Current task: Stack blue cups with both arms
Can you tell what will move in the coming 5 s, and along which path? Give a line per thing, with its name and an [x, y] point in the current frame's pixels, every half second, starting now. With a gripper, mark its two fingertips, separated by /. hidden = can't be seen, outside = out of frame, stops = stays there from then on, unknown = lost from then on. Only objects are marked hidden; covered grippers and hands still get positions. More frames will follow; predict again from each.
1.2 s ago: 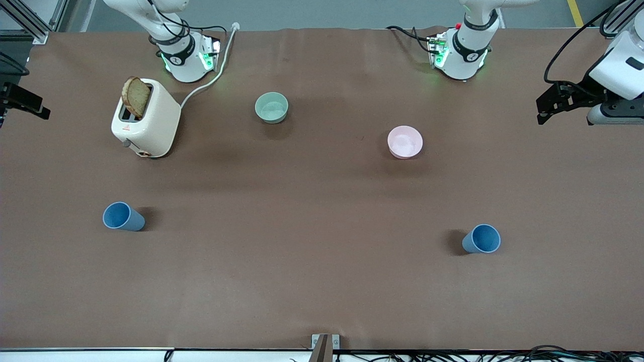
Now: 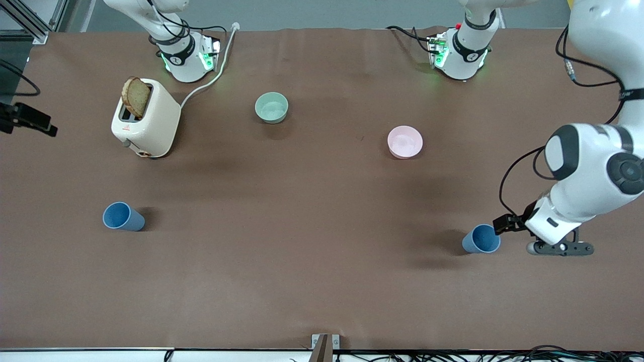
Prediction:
blue cup: [123, 216] [123, 216] [123, 216] [123, 216] [118, 211] [109, 202] [104, 194] [155, 183] [205, 172] [257, 169] [286, 166]
blue cup: [482, 239] [480, 238] [463, 232] [402, 208] [358, 193] [325, 183] [294, 173] stops
robot's left gripper: [498, 232]/[530, 233] [486, 237]/[503, 237] [488, 238]/[489, 238] [428, 218]/[429, 218] [339, 168]/[340, 168] [306, 165]/[308, 165] [298, 173]/[307, 171] [347, 185]/[380, 177] [482, 164]/[524, 161] [527, 135]/[572, 136] [537, 124]/[583, 125]
robot's right gripper: [13, 129]/[54, 132] [51, 168]/[84, 171] [77, 195]/[106, 199] [94, 206]/[120, 210] [101, 210]/[122, 212] [111, 207]/[112, 207] [86, 191]/[88, 191] [115, 183]/[117, 183] [188, 170]/[189, 170] [250, 166]/[251, 166] [276, 164]/[277, 164]

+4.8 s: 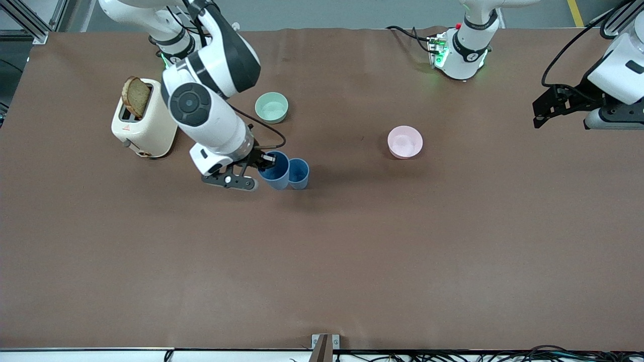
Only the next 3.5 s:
blue cup: [275, 170] [301, 160] [295, 161] [294, 164] [294, 167] stops
robot's right gripper: [262, 167]/[263, 167] [288, 156]/[289, 156] [279, 158]/[281, 158] [280, 157]/[282, 157] [277, 158]/[285, 158] [225, 163]/[253, 167] [86, 148]/[119, 154] outside/[34, 122]

